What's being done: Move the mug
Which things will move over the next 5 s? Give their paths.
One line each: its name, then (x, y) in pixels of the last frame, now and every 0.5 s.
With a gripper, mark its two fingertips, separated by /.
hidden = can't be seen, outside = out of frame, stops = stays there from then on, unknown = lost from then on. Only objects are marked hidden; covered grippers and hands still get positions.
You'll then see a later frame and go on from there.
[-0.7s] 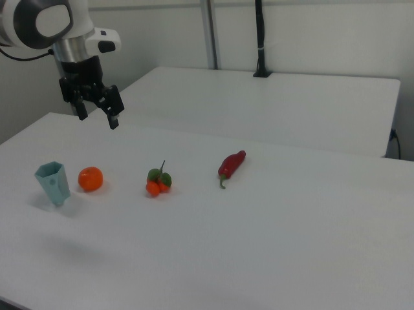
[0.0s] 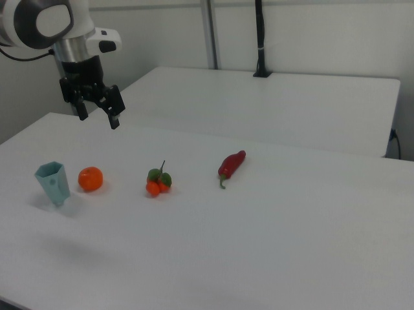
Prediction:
light teal hexagonal mug: (54, 183) (54, 183) (54, 183) (54, 183) (54, 183) (54, 184) (54, 184) (55, 183) (58, 180) (59, 174) (74, 168)
gripper: (104, 130)/(74, 123) (106, 139)/(68, 141) (92, 155)/(52, 159) (77, 157)/(40, 165) (69, 169)/(35, 176) (58, 183)/(32, 189) (57, 193)/(35, 199) (54, 196)/(39, 200) (51, 198)/(43, 200) (52, 195)/(44, 196) (50, 176)/(42, 178)

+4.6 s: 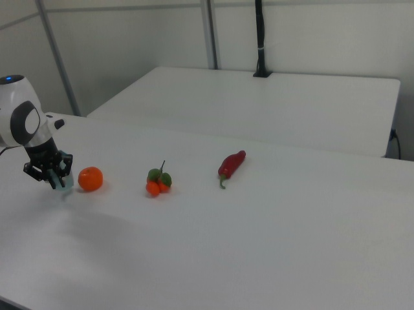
light teal hexagonal mug: (59, 172) (80, 166) (101, 160) (122, 156) (155, 185) (171, 207) (176, 222) stops
gripper: (51, 190)/(43, 192) (49, 171)/(41, 173) (63, 160)/(55, 161) (110, 176)/(101, 176) (151, 210)/(142, 209) (165, 235)/(156, 234) (168, 246)/(159, 246) (171, 250)/(156, 248) (173, 250)/(139, 245) (133, 193)/(101, 184) (91, 137)/(63, 127)

